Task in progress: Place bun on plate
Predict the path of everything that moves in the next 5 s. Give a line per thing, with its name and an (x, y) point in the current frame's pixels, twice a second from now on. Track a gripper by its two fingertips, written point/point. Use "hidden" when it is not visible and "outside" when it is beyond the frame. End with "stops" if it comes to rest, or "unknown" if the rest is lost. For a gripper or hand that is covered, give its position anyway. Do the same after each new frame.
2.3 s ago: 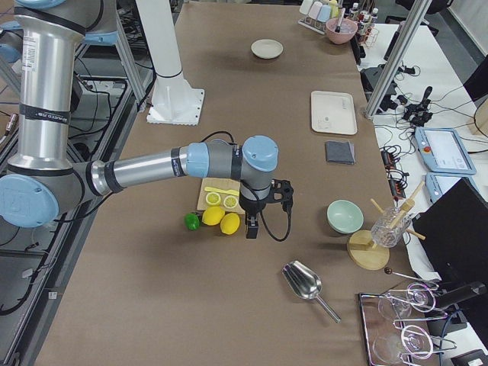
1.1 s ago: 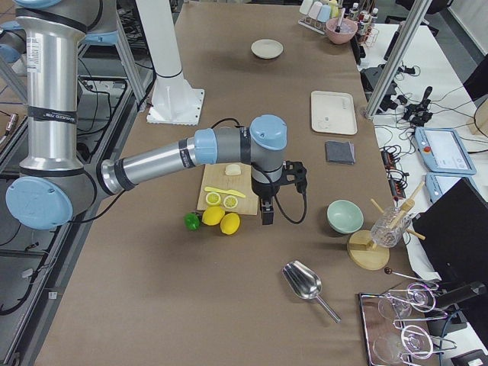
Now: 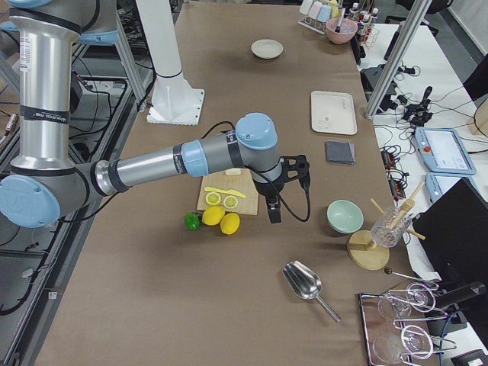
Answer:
round cream plate: (267, 49) (267, 49) (267, 49) (267, 49) (267, 49) (267, 49) (270, 51) (273, 52) (269, 69) (264, 86) (259, 102)
robot's left gripper: outside outside/(278, 5) (278, 13)/(275, 18) (273, 29)/(271, 33) (269, 37)/(267, 40) (266, 42)/(265, 43) (267, 43)/(267, 43) (271, 47)/(271, 47) (271, 68)/(271, 68) (259, 86)/(259, 86) (260, 85)/(260, 87)
robot's right gripper: (274, 195)/(278, 220) (273, 181)/(274, 205) (267, 171)/(266, 192) (258, 166)/(257, 186) (253, 161)/(251, 180) (253, 160)/(251, 179) (253, 159)/(251, 178) (253, 159)/(251, 178) (253, 158)/(252, 176) (251, 153)/(249, 170) (243, 156)/(242, 173)

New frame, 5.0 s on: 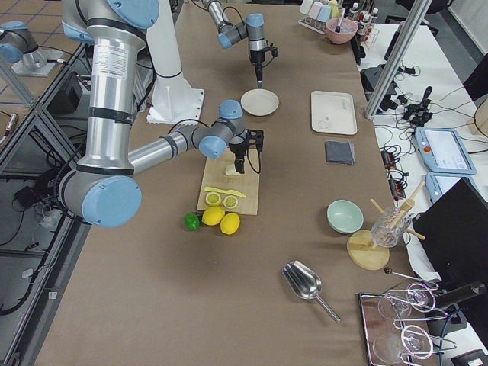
pale bun: (233, 170) (233, 169) (233, 168) (242, 149) (252, 124) (253, 118) (254, 111) (255, 106) (256, 106) hidden hidden
robot's left gripper: (259, 86)/(259, 88) (272, 65)/(274, 70) (291, 34)/(292, 38) outside outside outside outside outside outside outside outside/(282, 2)
robot's right gripper: (244, 156)/(242, 173) (236, 161)/(235, 177) (234, 167)/(234, 173) (243, 154)/(243, 156) (254, 125)/(253, 126) (252, 107)/(252, 109) (256, 96)/(255, 100) (256, 90)/(254, 102) (259, 87)/(257, 99) (278, 94)/(277, 107) (292, 113)/(293, 128)

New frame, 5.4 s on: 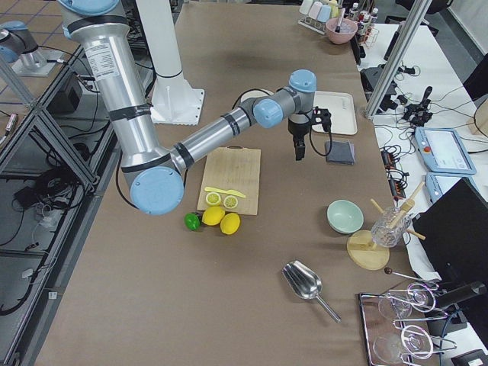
robot's right gripper: (295, 142)/(298, 160) (282, 187)/(286, 209) (264, 208)/(267, 233) (255, 219)/(255, 246) (251, 228)/(249, 255) (254, 228)/(253, 255) (256, 227)/(257, 254) stops

